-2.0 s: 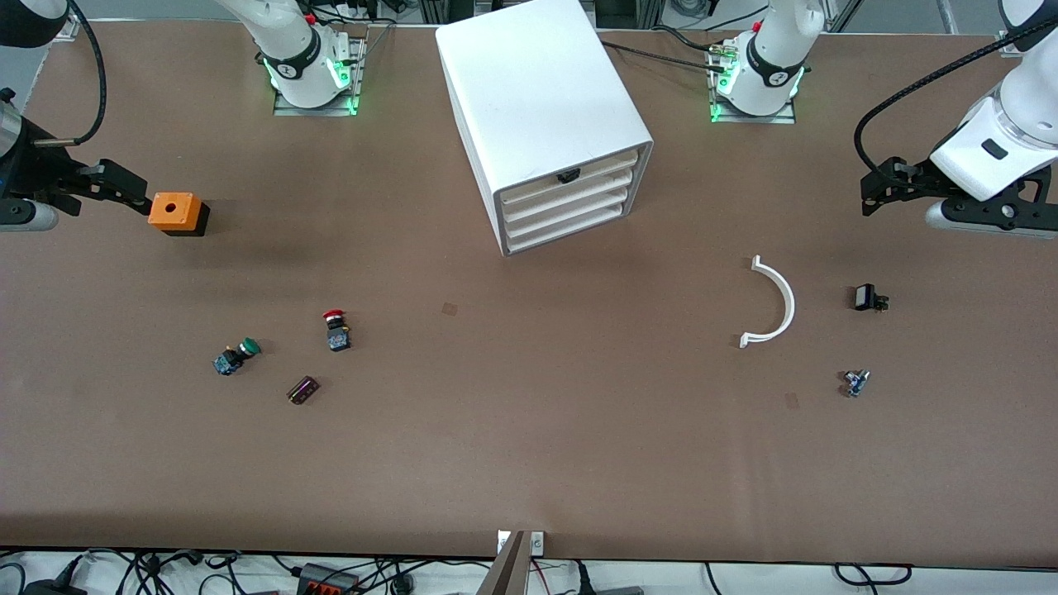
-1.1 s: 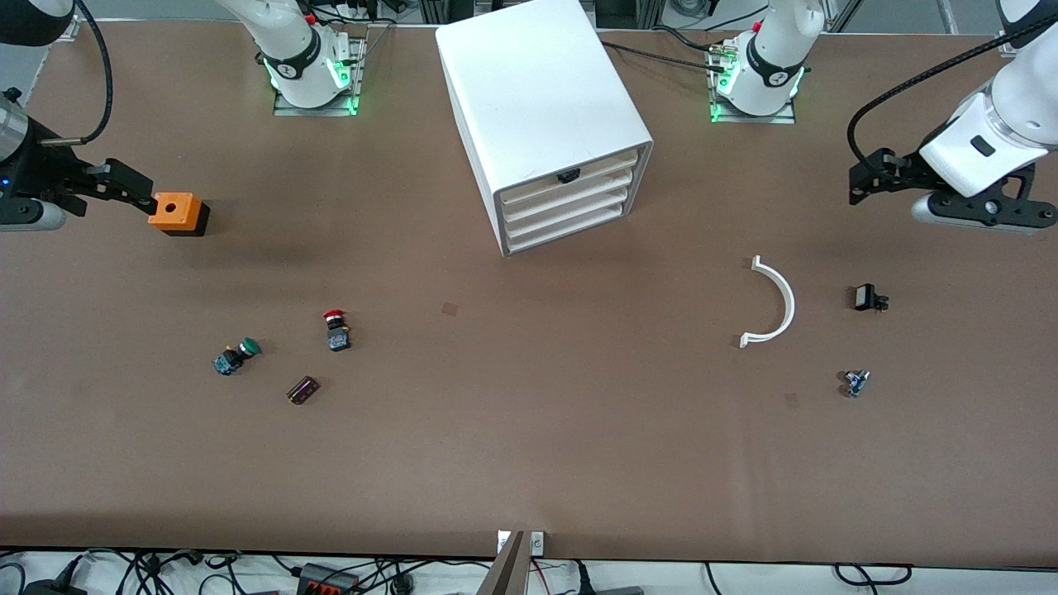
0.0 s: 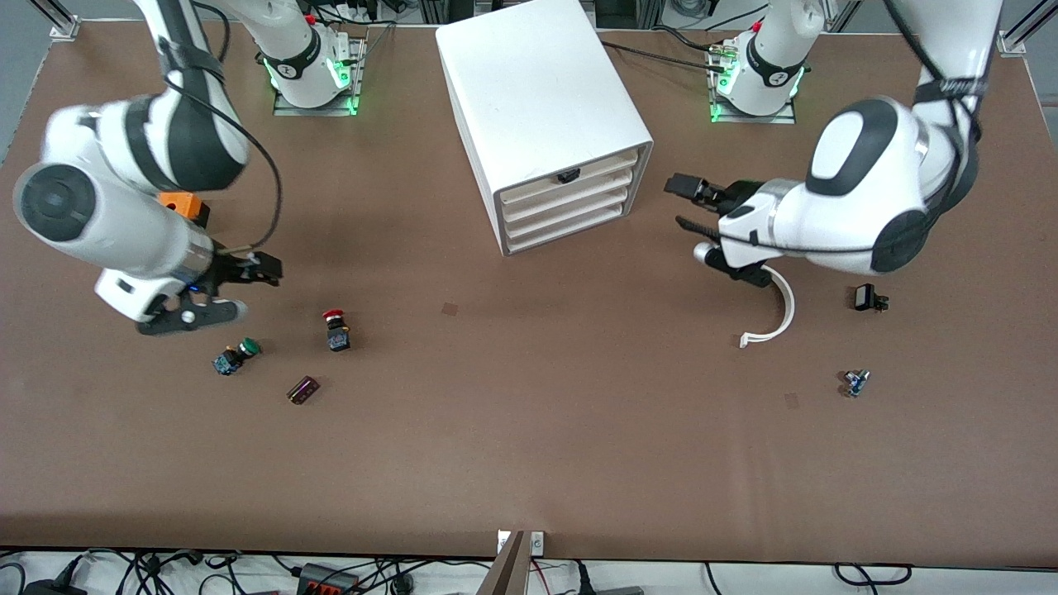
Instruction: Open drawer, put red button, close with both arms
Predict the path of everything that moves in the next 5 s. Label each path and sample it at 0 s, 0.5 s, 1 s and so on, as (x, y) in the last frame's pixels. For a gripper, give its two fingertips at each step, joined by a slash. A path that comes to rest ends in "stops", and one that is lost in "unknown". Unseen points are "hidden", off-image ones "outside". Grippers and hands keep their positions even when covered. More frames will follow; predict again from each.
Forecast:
white cabinet drawer: (567, 192) (567, 192) (567, 192) (567, 192) (569, 195) (576, 213) (580, 224) stops
robot's left gripper: (666, 186)/(705, 205) (628, 203)/(647, 224) (606, 185)/(615, 201) (596, 182)/(601, 194) (597, 186)/(597, 188) (614, 227)/(614, 229) (627, 250)/(628, 259) (679, 250)/(691, 266) (719, 262)/(755, 272) (735, 273)/(777, 283) (733, 272)/(775, 283)
robot's right gripper: (219, 291)/(274, 282) (301, 322)/(348, 310) (314, 327)/(358, 315) (313, 335)/(355, 322) (325, 336)/(346, 329) (317, 349)/(338, 342) (365, 351)/(387, 341) (481, 292)/(503, 283) (543, 241)/(565, 233) (561, 226)/(583, 220) (565, 242)/(586, 237)

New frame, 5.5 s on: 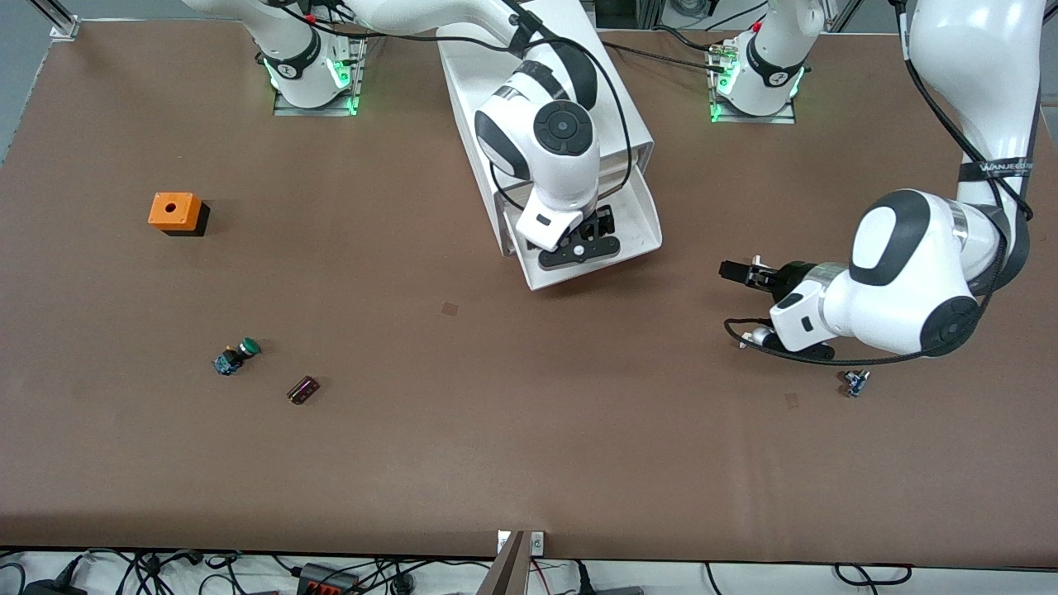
red push button: hidden hidden (577, 238) (577, 238) (564, 201) (557, 190) stops
white cabinet drawer: (580, 225) (580, 225) (580, 225) (580, 225) (571, 202) (568, 193) stops
robot's left gripper: (721, 268)/(764, 279) (700, 279)/(746, 286) (622, 303)/(669, 296) (585, 286)/(629, 275) (568, 234)/(613, 225) (560, 212)/(605, 204) (559, 210)/(603, 202) (601, 235)/(649, 226) (726, 280)/(783, 281) (845, 248)/(910, 260) (873, 215)/(942, 227)
robot's right gripper: (546, 251)/(592, 242) (465, 299)/(522, 299) (304, 339)/(364, 339) (165, 353)/(226, 350) (141, 333)/(203, 330) (68, 294)/(131, 292) (54, 262)/(120, 261) (67, 225)/(132, 225) (74, 205)/(138, 206) stops

